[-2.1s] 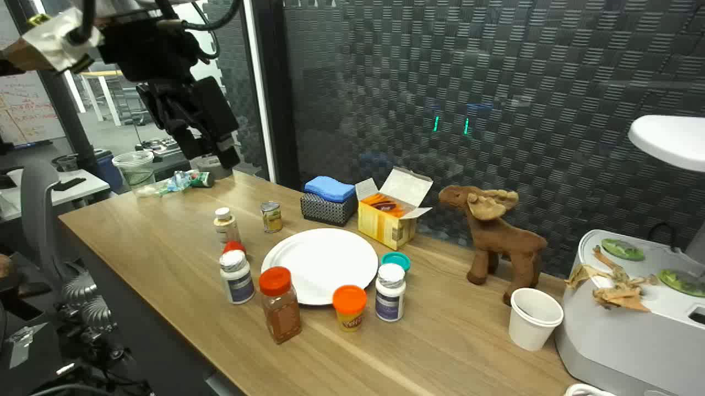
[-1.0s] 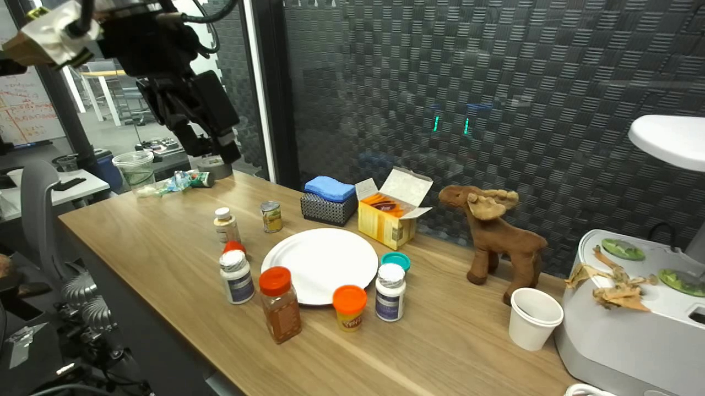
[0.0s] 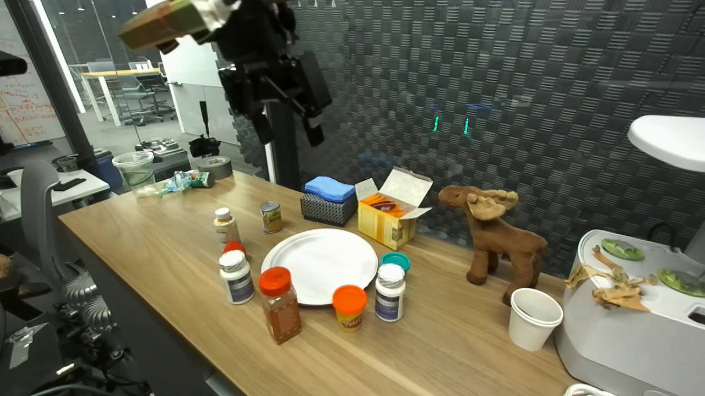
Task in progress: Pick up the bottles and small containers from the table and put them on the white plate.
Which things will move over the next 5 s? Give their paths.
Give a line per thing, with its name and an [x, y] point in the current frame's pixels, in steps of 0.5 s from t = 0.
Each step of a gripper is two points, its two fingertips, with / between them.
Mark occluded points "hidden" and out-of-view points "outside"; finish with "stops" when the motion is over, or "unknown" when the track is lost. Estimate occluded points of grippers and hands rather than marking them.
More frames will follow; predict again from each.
green tub with teal lid: [394, 271] [394, 271] [394, 271] [394, 271] [394, 271] [394, 271] [394, 271] [394, 271] [394, 268] [384, 253] [384, 233]
gripper: [318, 143]/[272, 142] [370, 160]/[321, 158] [373, 159]/[323, 157] [395, 193]/[345, 187] [420, 230]/[370, 220] [429, 252]/[379, 237] [419, 270]/[371, 253] [417, 276]/[371, 259] [407, 276]/[381, 265] [396, 258]/[373, 249] [395, 235]/[374, 230]

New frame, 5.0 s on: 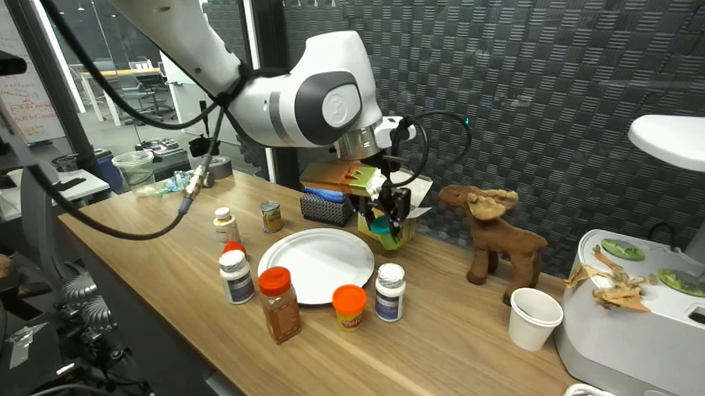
green tub with teal lid: [384, 233] [361, 224] [338, 232] [330, 242] [332, 236] [334, 239] stops
gripper: [395, 235]/[374, 230] [374, 223]/[353, 218] [348, 234]/[328, 226] [338, 244]/[320, 235] [340, 238]/[322, 231] [342, 242]/[325, 234] [348, 244]/[322, 232] [359, 224]/[328, 209] [377, 214]/[344, 194] [405, 244]/[371, 215] [412, 273]/[382, 241]

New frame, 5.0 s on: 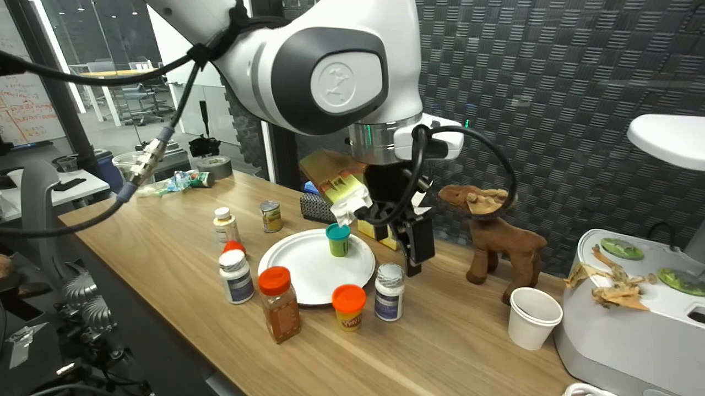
white pill bottle with blue label: [390, 293] [390, 293] [389, 292] [389, 291] [380, 271] [355, 242] [345, 238] [342, 242] [345, 249] stops
gripper: [412, 273]/[382, 241] [417, 287]/[390, 252] [406, 291]/[381, 258] [397, 290]/[385, 273] [387, 268]/[376, 254] [359, 233]/[349, 224] [348, 230]/[338, 220] [348, 238]/[338, 226] [352, 246]/[342, 234] [354, 251]/[341, 234] [355, 241]/[332, 215]

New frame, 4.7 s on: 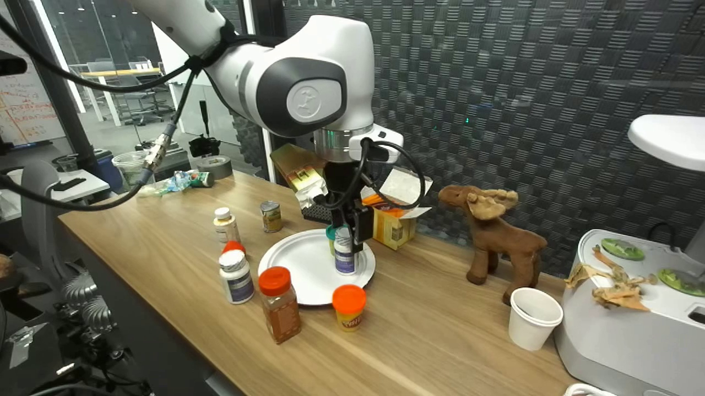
yellow tub with orange lid: [349, 307] [349, 307] [349, 307] [349, 307] [349, 307] [349, 307] [349, 307] [350, 302] [350, 296] [349, 288] [336, 270]
gripper: [356, 251]/[338, 230] [353, 239]/[330, 212] [361, 266]/[338, 230] [366, 295]/[344, 253] [359, 313]/[339, 271] [358, 311]/[338, 271] [358, 314]/[338, 274] [359, 316]/[341, 280] [358, 314]/[347, 290] [359, 292]/[346, 273] [346, 272]/[332, 257]

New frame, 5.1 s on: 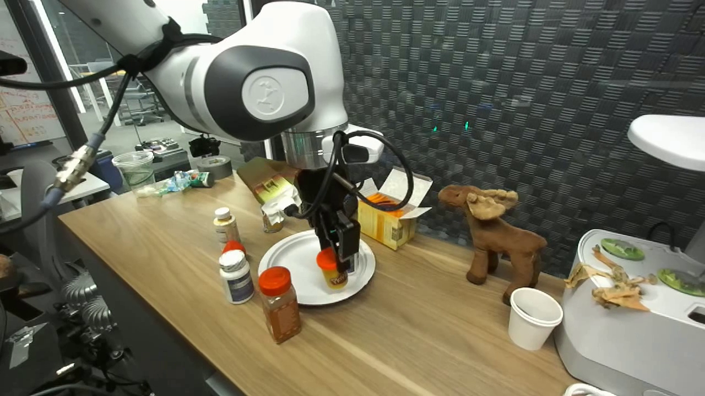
gripper: [343, 270]/[329, 255] [336, 268]/[319, 255] [337, 266]/[319, 253] [342, 271]/[323, 258] [352, 276]/[328, 260] [357, 265]/[322, 246] [330, 249]/[304, 223] [297, 270]/[286, 235] [272, 303]/[268, 261] [281, 303]/[272, 263] [292, 299]/[285, 278]

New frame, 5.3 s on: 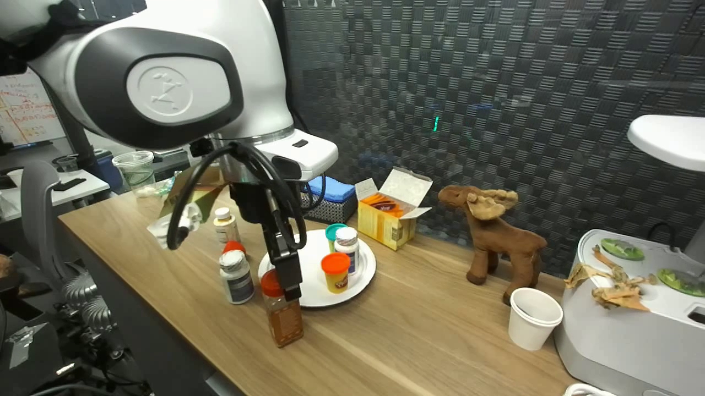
white pill bottle with blue label: [346, 251] [347, 251] [347, 251] [351, 249] [359, 247] [362, 245] [363, 245] [365, 243] stops
spice jar with red lid: [282, 308] [282, 267] [281, 238] [294, 233] [315, 235] [325, 239] [323, 242] [332, 241] stops
gripper: [294, 297]/[287, 277] [294, 252]/[288, 237] [287, 219]/[280, 209] [302, 219]/[294, 209] [334, 224]/[325, 213] [334, 228]/[323, 217] [337, 230]/[325, 219] [347, 230]/[334, 218] [354, 235]/[341, 224] [359, 239]/[336, 220] [348, 221]/[321, 203]

